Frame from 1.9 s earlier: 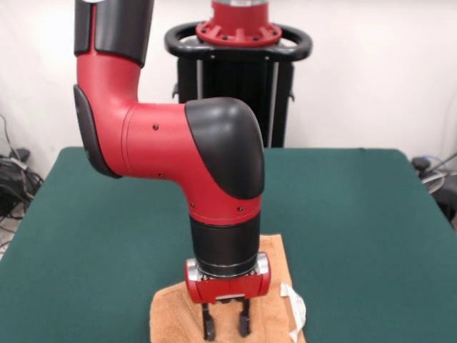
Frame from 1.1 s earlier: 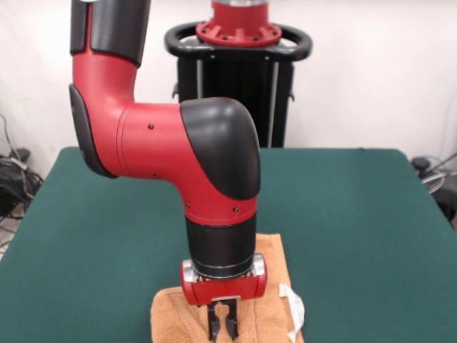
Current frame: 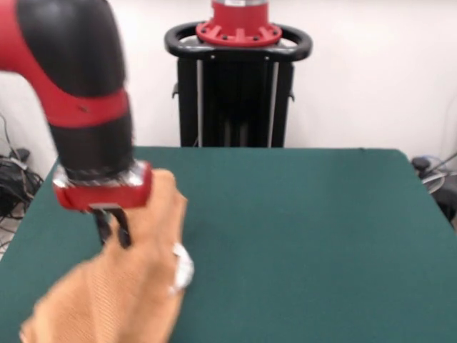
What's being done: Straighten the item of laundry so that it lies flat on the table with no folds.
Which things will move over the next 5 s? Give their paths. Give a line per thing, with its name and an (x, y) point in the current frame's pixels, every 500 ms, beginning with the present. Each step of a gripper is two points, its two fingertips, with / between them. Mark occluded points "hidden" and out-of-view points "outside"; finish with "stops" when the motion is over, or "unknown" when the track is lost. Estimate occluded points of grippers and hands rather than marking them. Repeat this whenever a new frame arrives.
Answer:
orange towel: (114, 282) (44, 211) (18, 154) (36, 149) (64, 154) (86, 161) (76, 165) (64, 159) (44, 87) (18, 96) (13, 139)
gripper: (116, 239)/(115, 239) (39, 178)/(39, 178) outside (15, 111)/(15, 111) (74, 122)/(74, 121) (96, 120)/(95, 120) (85, 126)/(84, 126) (73, 112)/(73, 112) (33, 51)/(33, 51) outside (1, 115)/(0, 115)

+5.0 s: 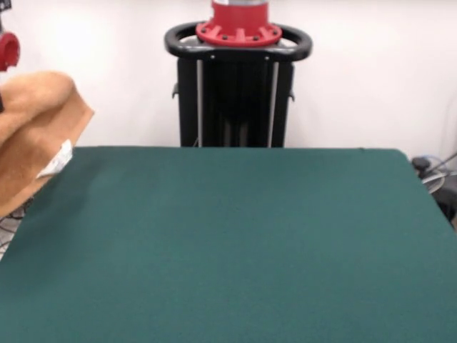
orange towel: (13, 139) (42, 155) (70, 180) (123, 204) (160, 213) (165, 217) (163, 218) (154, 217) (141, 216) stops
gripper: outside (49, 121)/(49, 121) (98, 151)/(97, 151) (170, 188)/(169, 188) (211, 194)/(211, 195) (210, 199)/(209, 199) (219, 198)/(199, 204) (202, 197)/(181, 202) (162, 194)/(139, 198) (129, 203)/(104, 206) (109, 209)/(84, 211)

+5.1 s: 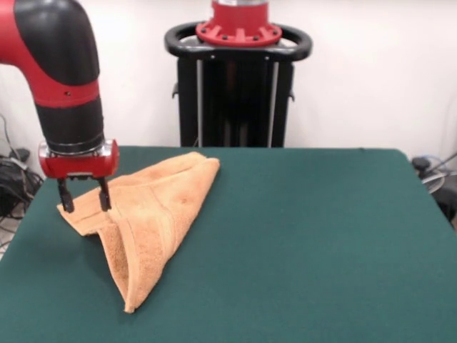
gripper: (106, 208)/(80, 210) (85, 202)/(61, 203) (89, 197)/(65, 198) (107, 193)/(84, 195) (117, 193)/(94, 195) (119, 196)/(96, 198) (131, 205)/(109, 208) (137, 214)/(115, 217) (137, 214)/(115, 217) (127, 216)/(126, 216) (126, 216)/(126, 216)

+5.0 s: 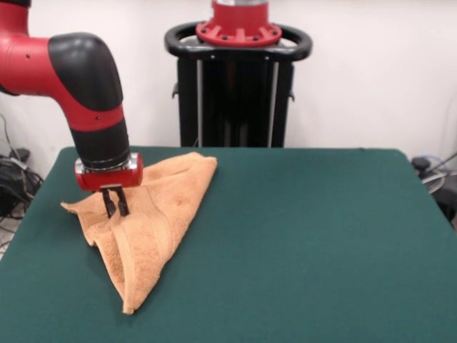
orange towel: (141, 218) (141, 218) (124, 217) (77, 193) (53, 177) (59, 167) (101, 155) (132, 151) (151, 176) (179, 206) (192, 220)
gripper: (126, 216)/(126, 216) (126, 215)/(126, 215) (104, 189)/(104, 189) (73, 144)/(73, 144) (58, 130)/(58, 130) (65, 118)/(65, 118) (113, 103)/(113, 103) (143, 101)/(143, 101) (159, 127)/(159, 127) (185, 165)/(185, 165) (198, 185)/(198, 185)

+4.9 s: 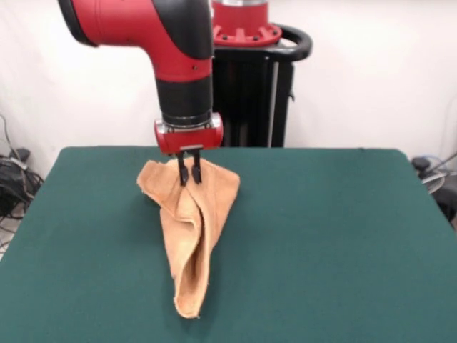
orange towel: (191, 221) (194, 218) (193, 218) (191, 220) (188, 220) (186, 218) (186, 218) (183, 219) (176, 220) (167, 224) (164, 225)
gripper: (198, 184)/(198, 184) (198, 185)/(198, 185) (196, 185)/(196, 185) (190, 186)/(190, 186) (198, 184)/(177, 187) (194, 182)/(172, 185) (193, 182)/(171, 185) (183, 185)/(160, 187) (154, 202)/(131, 204) (132, 208)/(108, 209) (127, 206)/(102, 206)

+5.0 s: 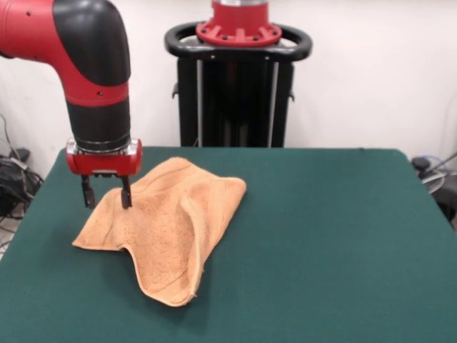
gripper: (128, 206)/(103, 207) (123, 200)/(98, 200) (142, 195)/(118, 196) (171, 190)/(148, 192) (180, 195)/(158, 198) (195, 216)/(174, 219) (195, 215)/(173, 218) (194, 210)/(172, 213) (192, 200)/(170, 203) (191, 200)/(169, 203) (198, 208)/(177, 211)

